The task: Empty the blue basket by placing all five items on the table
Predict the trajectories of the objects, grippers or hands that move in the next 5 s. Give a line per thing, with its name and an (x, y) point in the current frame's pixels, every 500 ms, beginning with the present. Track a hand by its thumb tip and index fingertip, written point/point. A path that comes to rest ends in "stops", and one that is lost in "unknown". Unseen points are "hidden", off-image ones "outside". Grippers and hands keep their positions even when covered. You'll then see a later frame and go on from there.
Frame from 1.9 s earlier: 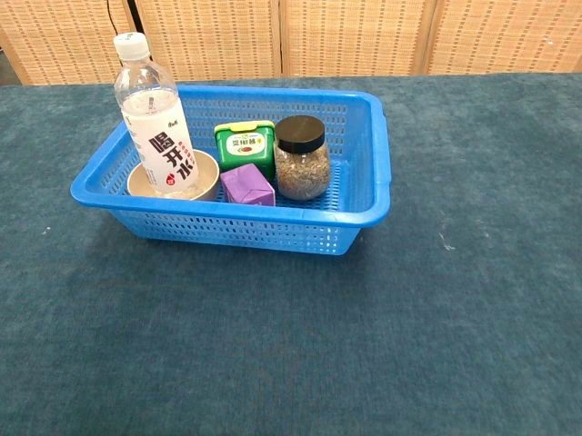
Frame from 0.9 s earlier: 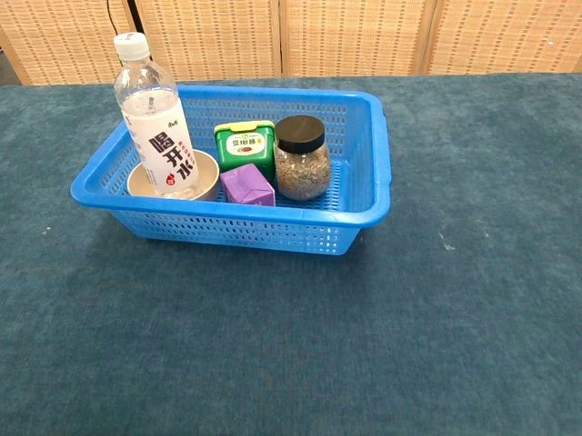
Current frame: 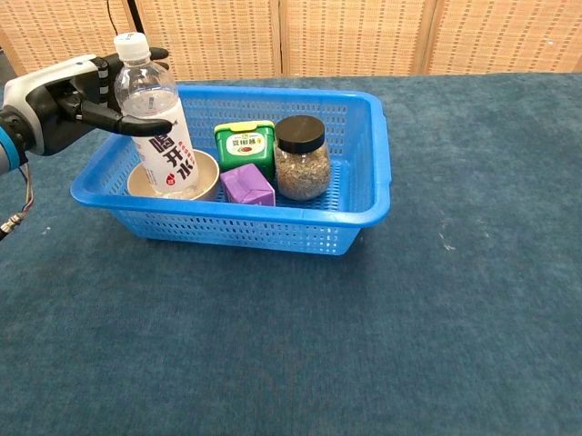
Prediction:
clear water bottle: (157, 130) (149, 106) hidden hidden (73, 58) (103, 75) (107, 73) (112, 71) stops
left robot hand: (170, 127)/(167, 54) (165, 84)/(169, 52) outside outside (99, 39)/(88, 3) (84, 16)/(76, 1) outside (157, 95)/(216, 4) (232, 156)/(286, 85) (283, 176)/(332, 113) (299, 169)/(334, 124)

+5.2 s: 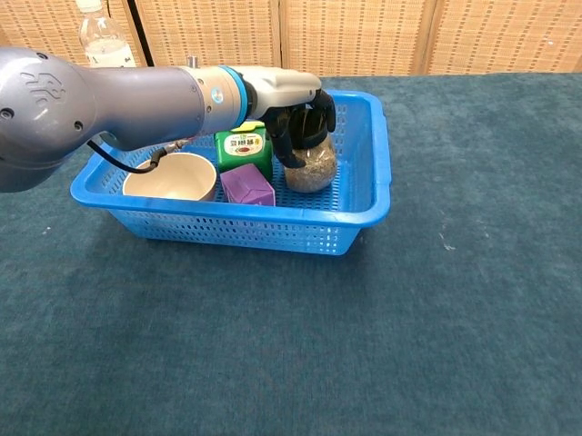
spice jar with black lid: (308, 152) (253, 98) (162, 33) (37, 101) (65, 172) (55, 172) stops
purple drink carton: (249, 197) (249, 197) (249, 197) (249, 197) (249, 197) (249, 197) (249, 197) (251, 197) (270, 192) (200, 114) (33, 136)
left robot hand: (304, 164)/(332, 129) (247, 95)/(272, 70) (148, 18)/(173, 0) (16, 99)/(54, 58) (45, 176)/(89, 96) (81, 145)/(147, 37) (181, 182)/(255, 96) (222, 208)/(301, 142) (246, 209)/(295, 173) (187, 130)/(223, 82) (20, 140)/(58, 89)

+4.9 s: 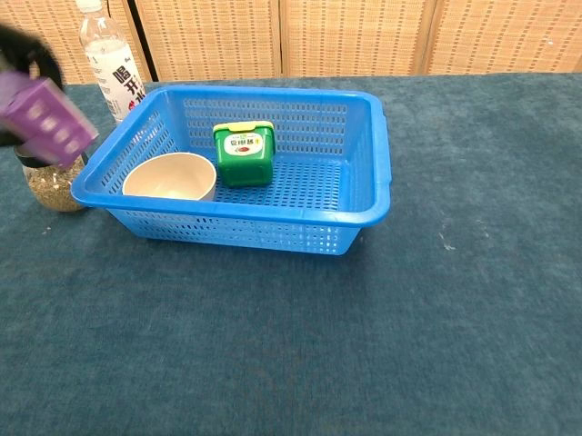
purple drink carton: (42, 121) (0, 197) (30, 222) (51, 228) stops
green tub with yellow lid: (245, 154) (245, 154) (245, 154) (245, 154) (245, 154) (245, 154) (245, 154) (245, 154) (243, 160) (239, 40) (433, 3)
left robot hand: (20, 140)/(58, 89) outside (0, 200)/(8, 124) outside outside outside outside outside outside outside outside
right robot hand: outside outside outside outside (385, 106)/(341, 0) (283, 153)/(225, 63) (251, 179)/(203, 98) (257, 192)/(214, 121) (255, 192)/(223, 136) (245, 85)/(213, 23) (436, 40)/(410, 0)

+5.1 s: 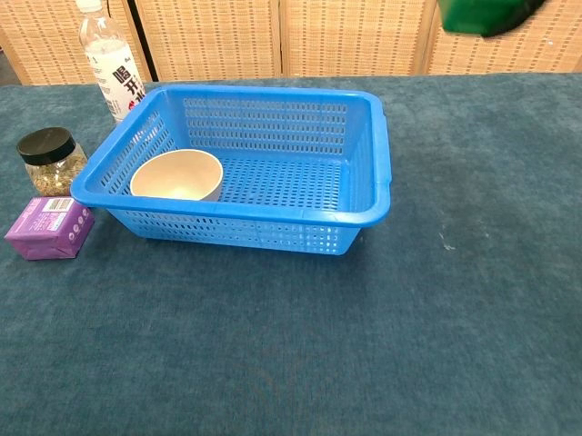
green tub with yellow lid: (482, 0) (498, 126) (485, 181) (474, 178) stops
beige bowl: (177, 183) (177, 183) (177, 183) (177, 183) (177, 183) (177, 183) (177, 183) (177, 183) (177, 183) (179, 170) (190, 109)
right robot hand: (484, 35)/(459, 0) (498, 121)/(451, 37) (409, 121)/(353, 35) (287, 103)/(240, 16) (247, 161)/(197, 97) (249, 207)/(195, 163) (232, 210)/(179, 168) (207, 205)/(157, 162) (213, 213)/(169, 193) (204, 196)/(185, 177) (212, 120)/(200, 102)

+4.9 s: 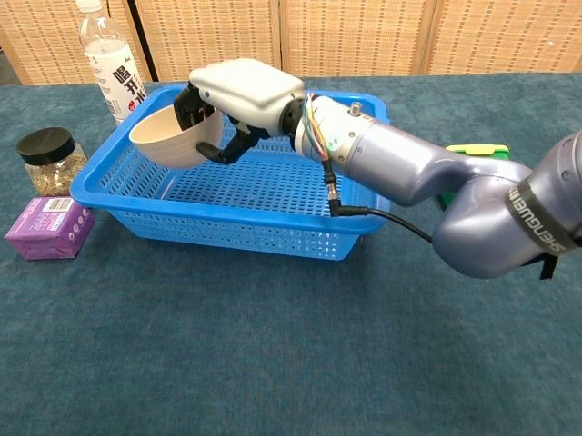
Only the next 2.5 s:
beige bowl: (177, 135) (243, 2) (428, 16) (440, 92) (432, 112) (420, 112)
right robot hand: (198, 147)/(185, 127) (268, 11)/(257, 0) (445, 23)/(438, 2) (476, 95)/(455, 68) (478, 107)/(443, 42) outside

